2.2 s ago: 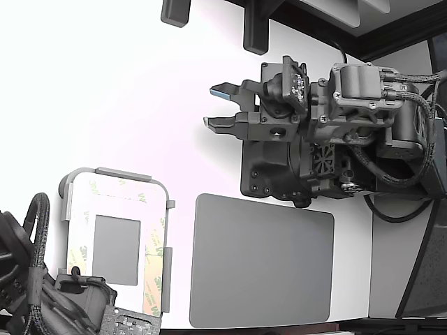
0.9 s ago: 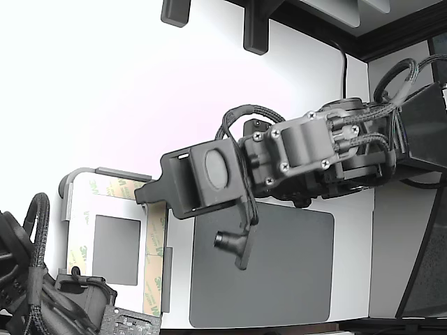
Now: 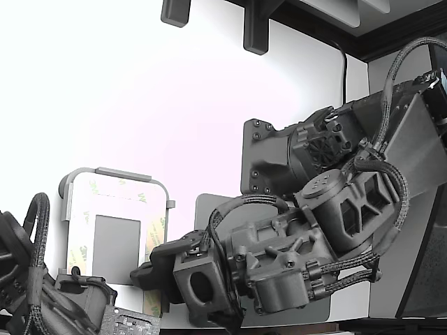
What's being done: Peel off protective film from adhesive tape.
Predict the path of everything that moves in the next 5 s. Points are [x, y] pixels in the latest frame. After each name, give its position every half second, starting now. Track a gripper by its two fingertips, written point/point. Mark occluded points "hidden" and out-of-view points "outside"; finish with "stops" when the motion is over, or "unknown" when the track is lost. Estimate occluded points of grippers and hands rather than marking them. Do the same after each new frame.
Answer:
right gripper: [131, 276]/[142, 274] [126, 286]/[139, 285] [126, 294]/[139, 292] [127, 294]/[140, 293] [129, 295]/[140, 294] [126, 298]/[138, 295] [126, 297]/[138, 295] [128, 297]/[139, 295] [129, 299]/[140, 296] [126, 300]/[138, 297] [126, 300]/[137, 297]

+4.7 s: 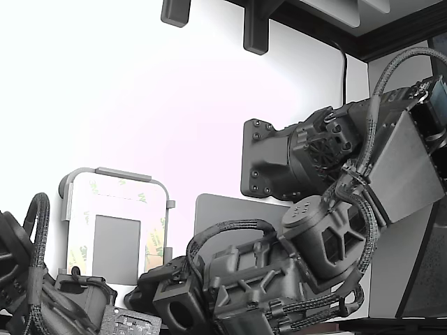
right gripper: [124, 301]/[136, 297] [127, 300]/[138, 297] [130, 299]/[140, 297] [132, 299]/[142, 297] [125, 301]/[136, 299] [126, 301]/[137, 299] [131, 301]/[140, 299] [132, 300]/[142, 299] [134, 300]/[142, 299] [133, 302]/[141, 303] [134, 303]/[140, 304]

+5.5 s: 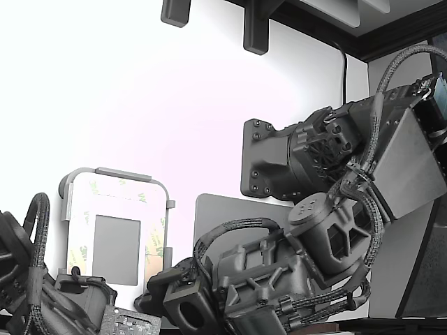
right gripper: [135, 304]/[140, 305] [140, 301]/[145, 304] [137, 301]/[142, 303] [135, 299]/[141, 301] [134, 296]/[139, 299] [131, 293]/[137, 296] [131, 290]/[138, 292] [148, 273]/[153, 265] [174, 199]/[176, 209] [198, 118]/[197, 151] [209, 97]/[205, 128]

